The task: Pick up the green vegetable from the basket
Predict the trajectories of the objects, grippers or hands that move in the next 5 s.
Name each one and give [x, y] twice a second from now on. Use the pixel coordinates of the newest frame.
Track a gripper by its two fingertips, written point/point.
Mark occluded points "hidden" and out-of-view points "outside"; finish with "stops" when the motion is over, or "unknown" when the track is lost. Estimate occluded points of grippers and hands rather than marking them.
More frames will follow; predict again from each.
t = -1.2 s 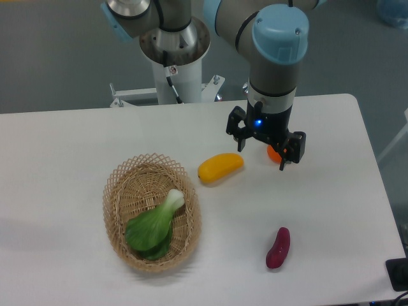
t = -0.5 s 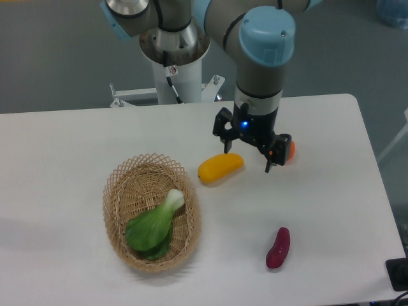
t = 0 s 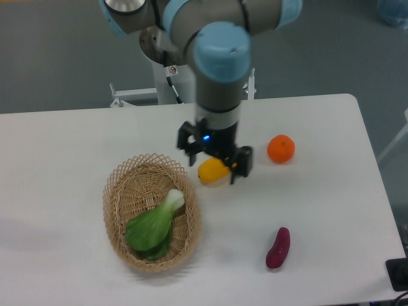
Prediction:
green bok choy: [154, 228] [154, 228] [154, 228] [154, 228] [154, 228] [154, 228] [153, 228] [152, 230] [152, 233] [156, 235] [183, 232]
gripper: [231, 179]/[193, 163] [175, 201]/[143, 183] [172, 209]/[144, 189] [177, 209]/[149, 191] [179, 213]/[152, 195] [183, 212]/[156, 194] [179, 212]/[160, 200] [177, 212]/[162, 203] [177, 214]/[163, 206] [181, 214]/[165, 206] [206, 211]/[187, 203]

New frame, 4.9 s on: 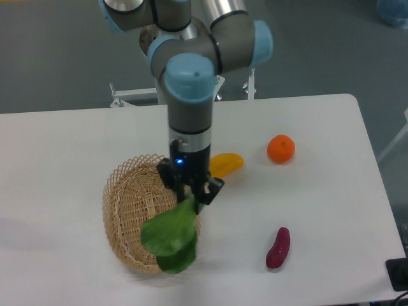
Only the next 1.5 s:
green bok choy: [171, 233] [230, 218] [277, 197] [292, 189]
gripper: [196, 211]/[178, 203] [252, 199]/[233, 191] [304, 174]/[286, 166] [315, 171]/[297, 162]

